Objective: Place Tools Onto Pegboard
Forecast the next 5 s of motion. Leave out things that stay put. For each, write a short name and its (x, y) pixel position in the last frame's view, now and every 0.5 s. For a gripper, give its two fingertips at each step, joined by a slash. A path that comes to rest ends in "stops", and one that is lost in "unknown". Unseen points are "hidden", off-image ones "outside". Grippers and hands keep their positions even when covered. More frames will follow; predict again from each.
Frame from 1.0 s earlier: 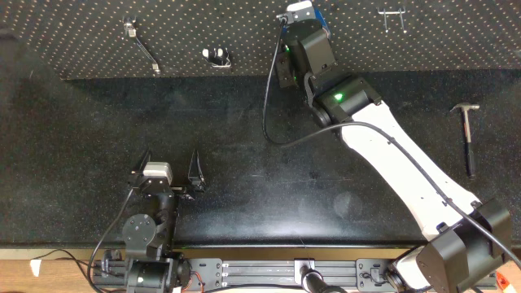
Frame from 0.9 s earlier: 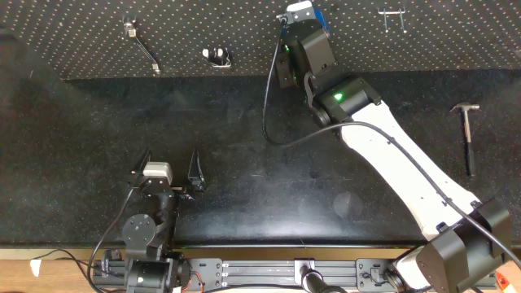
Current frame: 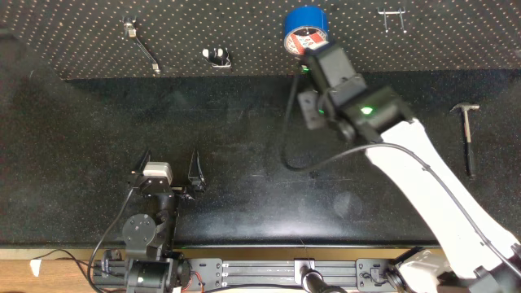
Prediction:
claw hammer with black grip: (468, 138) (468, 138) (468, 138) (468, 138) (468, 138) (468, 138) (468, 138) (465, 138) (475, 116) (442, 78) (404, 65)
right gripper: (303, 99)/(347, 86) (359, 120)/(402, 111) (415, 140)/(456, 136) (450, 154)/(489, 152) (453, 158)/(490, 155) (452, 157)/(488, 154) (454, 157)/(484, 154) (465, 155)/(471, 155) (470, 137)/(477, 137) (437, 103)/(445, 102) (403, 88)/(411, 87)

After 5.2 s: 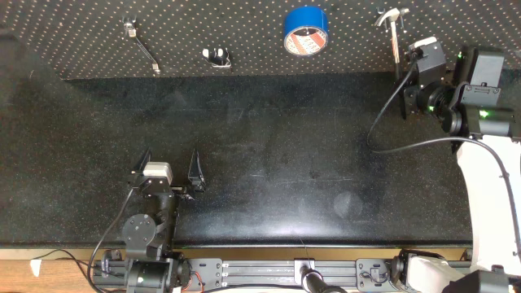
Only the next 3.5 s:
claw hammer with black grip: (397, 63) (395, 54) (392, 46) (390, 37) stops
right gripper: (397, 85)/(405, 84) (390, 104)/(412, 100) (383, 122)/(420, 116) (375, 140)/(427, 132) (377, 144)/(423, 136) (375, 147)/(423, 138) stops

